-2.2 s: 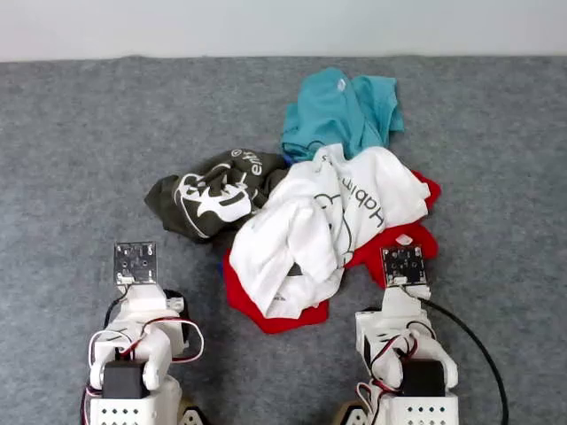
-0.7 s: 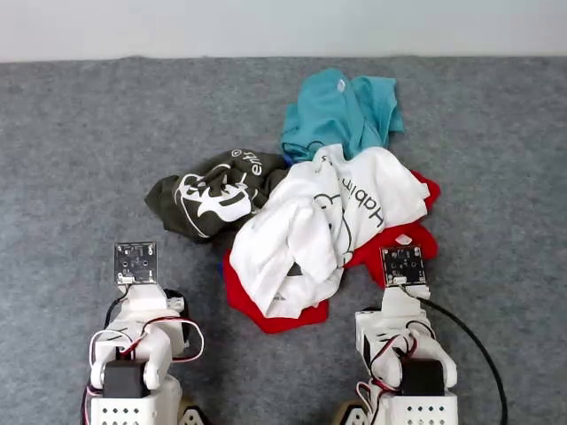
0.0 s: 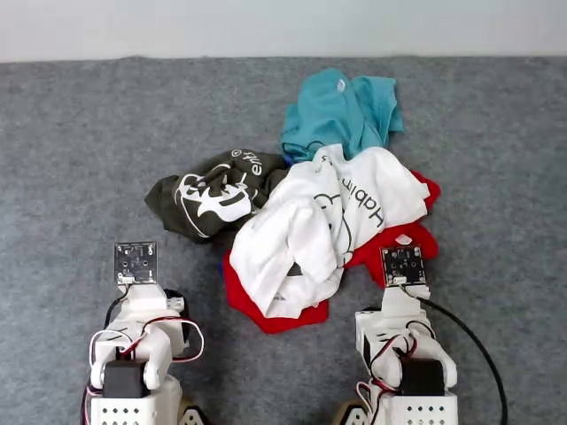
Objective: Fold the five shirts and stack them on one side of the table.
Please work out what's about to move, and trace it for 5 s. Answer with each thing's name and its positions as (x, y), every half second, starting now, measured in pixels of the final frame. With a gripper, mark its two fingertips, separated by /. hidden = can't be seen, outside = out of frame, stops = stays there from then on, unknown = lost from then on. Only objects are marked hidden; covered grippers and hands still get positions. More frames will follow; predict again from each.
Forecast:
white printed shirt: (320, 224) (320, 224) (320, 224) (320, 224) (320, 224) (320, 224) (321, 222) (297, 208) (184, 162) (96, 191) (14, 237)
left gripper: (163, 299)/(172, 299) (163, 299)/(172, 299) (173, 296)/(182, 298) (190, 268)/(200, 273) (207, 240)/(219, 247) (230, 227)/(246, 244) (251, 226)/(270, 250) (225, 209)/(232, 216) (80, 120)/(87, 124) outside outside

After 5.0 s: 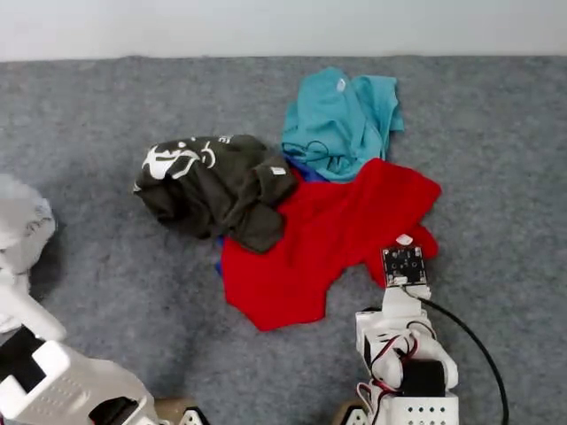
white printed shirt: (14, 237) (30, 239) (47, 242) (53, 243) stops
dark olive printed shirt: (217, 188) (217, 188) (217, 188) (216, 188) (215, 189) (209, 181) (104, 115) (7, 55) hidden hidden hidden
red shirt: (325, 239) (325, 239) (325, 239) (325, 239) (326, 238) (328, 227) (202, 197) (85, 174) (82, 194) (79, 214) (78, 222)
royal blue shirt: (285, 215) (285, 215) (285, 215) (285, 215) (285, 215) (288, 207) (196, 204) (109, 205) (101, 212) (92, 219) (89, 221)
left gripper: outside outside (183, 162)/(220, 189) (208, 188)/(239, 213) (250, 230)/(271, 254) (249, 204)/(258, 213) outside outside outside (4, 215)/(37, 193) (44, 226)/(69, 217)

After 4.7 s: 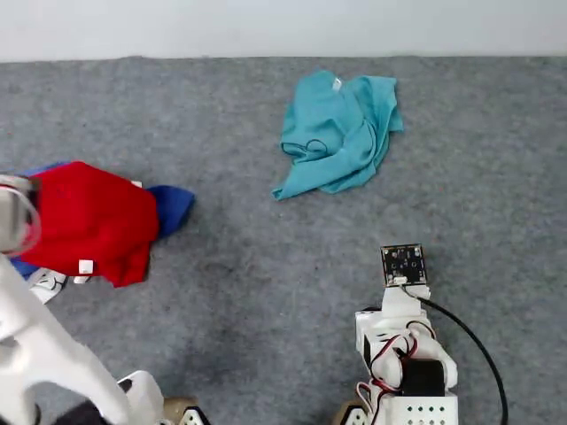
teal printed shirt: (338, 134) (338, 134) (338, 134) (338, 134) (338, 134) (338, 134) (337, 139) (335, 155) (358, 185) (390, 214) (400, 224)
left gripper: (4, 215)/(37, 193) (71, 233)/(90, 233) (82, 239)/(97, 240) stops
right gripper: (383, 309)/(392, 308) (383, 309)/(392, 308) (387, 301)/(396, 300) (408, 245)/(418, 243) (365, 174)/(385, 169) (347, 156)/(373, 148) (349, 161)/(361, 157) (352, 165)/(359, 161) (393, 169)/(399, 165) (443, 182)/(456, 172) (446, 236)/(465, 222)

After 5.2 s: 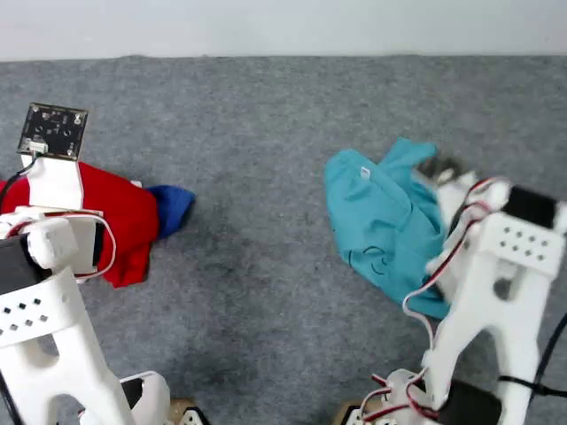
teal printed shirt: (400, 224) (400, 224) (400, 224) (400, 223) (400, 222) (405, 223) (421, 237) (431, 247) (433, 251) (433, 254) (430, 255)
left gripper: (82, 239)/(97, 240) (87, 243)/(102, 244) (87, 243)/(102, 244) (88, 244)/(103, 245) (88, 245)/(103, 246) (128, 240)/(142, 245) (193, 234)/(206, 242) (257, 230)/(270, 241) (322, 228)/(336, 241) (372, 225)/(385, 239) (357, 222)/(364, 229)
right gripper: (438, 267)/(457, 253) (413, 327)/(438, 305) (425, 310)/(438, 300) (433, 298)/(441, 292) (439, 288)/(446, 283) (493, 269)/(500, 265) (533, 291)/(540, 287) (536, 314)/(542, 310) (524, 323)/(531, 318) (515, 330)/(522, 325) (515, 330)/(521, 324)

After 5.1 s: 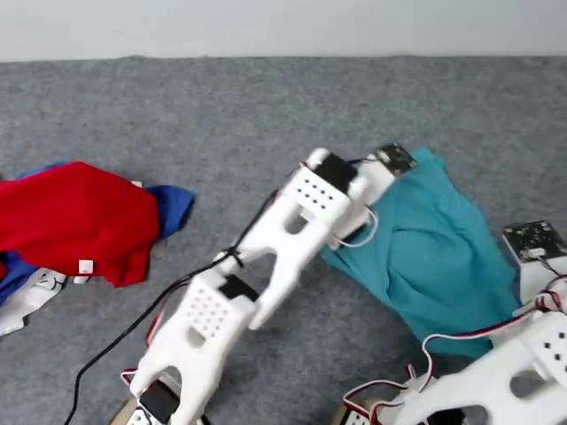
teal printed shirt: (429, 255) (415, 253) (414, 253) (414, 253) (414, 253) (405, 239) (389, 230) (358, 256) (357, 266) stops
left gripper: (354, 221)/(360, 227) (307, 263)/(314, 268) (305, 229)/(323, 245) (338, 199)/(356, 214) (355, 201)/(366, 211) (330, 182)/(338, 188) (290, 177)/(297, 183) (228, 255)/(237, 262) (205, 269)/(225, 286) (218, 292)/(241, 320) (232, 300)/(249, 321)
right gripper: (515, 329)/(521, 324) (490, 313)/(496, 306) (492, 308)/(498, 302) (492, 308)/(498, 302) (492, 308)/(498, 302) (493, 305)/(500, 299) (491, 303)/(497, 296) (476, 303)/(482, 297) (480, 309)/(486, 303) stops

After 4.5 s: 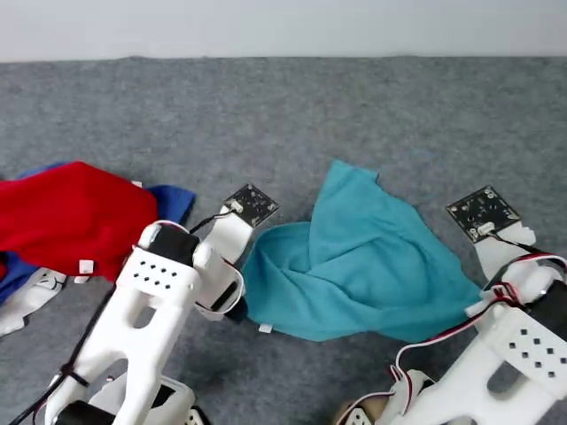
teal printed shirt: (357, 266) (358, 266) (359, 267) (348, 251) (334, 232) (335, 219) (352, 218) (338, 228) (324, 282) (335, 270) (341, 264)
left gripper: (218, 292)/(241, 320) (232, 300)/(249, 321) (247, 307)/(256, 322) (221, 256)/(229, 267) (186, 191)/(193, 197) (156, 143)/(163, 150) (131, 128)/(138, 141) (99, 140)/(107, 157) (83, 170)/(94, 187) (154, 164)/(163, 178) (197, 161)/(204, 173)
right gripper: (480, 309)/(486, 303) (480, 309)/(486, 303) (480, 309)/(486, 303) (505, 273)/(512, 267) (536, 227)/(544, 222) (555, 200)/(563, 195) outside outside outside outside (511, 144)/(518, 138)

